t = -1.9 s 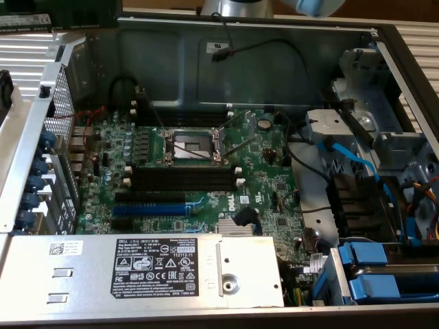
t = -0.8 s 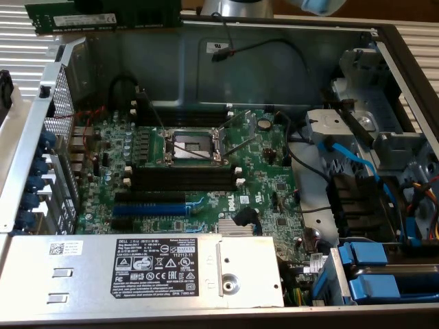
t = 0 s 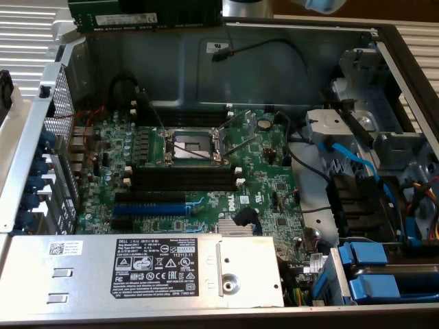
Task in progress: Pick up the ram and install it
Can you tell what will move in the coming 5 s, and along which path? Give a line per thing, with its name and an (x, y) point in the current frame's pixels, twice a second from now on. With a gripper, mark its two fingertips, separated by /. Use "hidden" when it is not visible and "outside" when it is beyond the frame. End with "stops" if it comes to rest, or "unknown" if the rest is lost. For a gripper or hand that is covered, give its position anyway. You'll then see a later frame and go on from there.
green RAM stick: (147, 14) (150, 13) (153, 12) (156, 12) (159, 13) (160, 16) (165, 18) (172, 20) stops
gripper: (132, 8)/(132, 6) (136, 6)/(137, 5) (139, 5)/(139, 3) (142, 5)/(142, 4) (145, 7)/(145, 5) (145, 9)/(146, 8) (151, 10)/(151, 8) (161, 13)/(161, 12) stops

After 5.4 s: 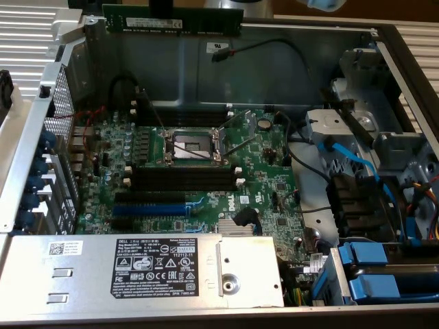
green RAM stick: (173, 21) (173, 32) (175, 44) (186, 54) (191, 63) (192, 70) (192, 78) (193, 85) (191, 92) (190, 99) (188, 106)
gripper: (161, 14)/(161, 12) (161, 23)/(161, 22) (162, 38)/(162, 37) (176, 48)/(176, 46) (180, 60)/(180, 59) (180, 76)/(180, 75) (184, 82)/(184, 80) (182, 79)/(182, 78) (175, 85)/(175, 84) (177, 92)/(177, 91) (177, 100)/(177, 98)

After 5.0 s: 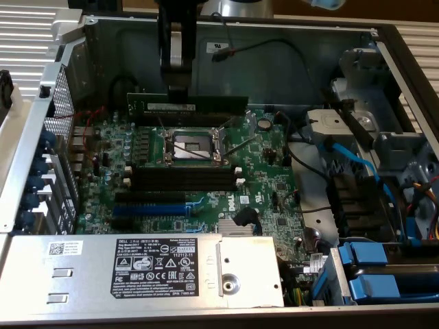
green RAM stick: (188, 106) (188, 114) (189, 122) (189, 131) (189, 131) (189, 134) (189, 140) (189, 145) (189, 150) (189, 155) (188, 158)
gripper: (177, 100)/(177, 98) (177, 111)/(177, 109) (178, 120)/(178, 118) (179, 126)/(179, 124) (179, 125)/(179, 124) (179, 129)/(179, 128) (179, 135)/(179, 134) (180, 140)/(180, 139) (180, 145)/(180, 144) (180, 150)/(180, 149) (179, 155)/(179, 154)

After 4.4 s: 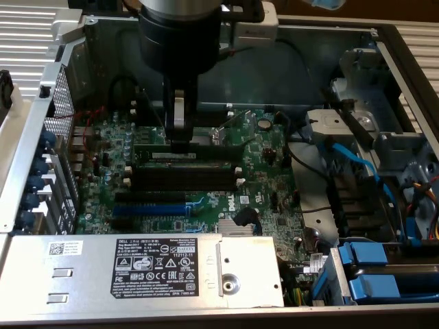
green RAM stick: (189, 154) (188, 158) (188, 161) (188, 163) (187, 166) stops
gripper: (180, 150)/(180, 148) (179, 155)/(180, 154) (179, 156)/(179, 155) (179, 157)/(179, 156) (178, 161)/(178, 160) (177, 163)/(177, 162) stops

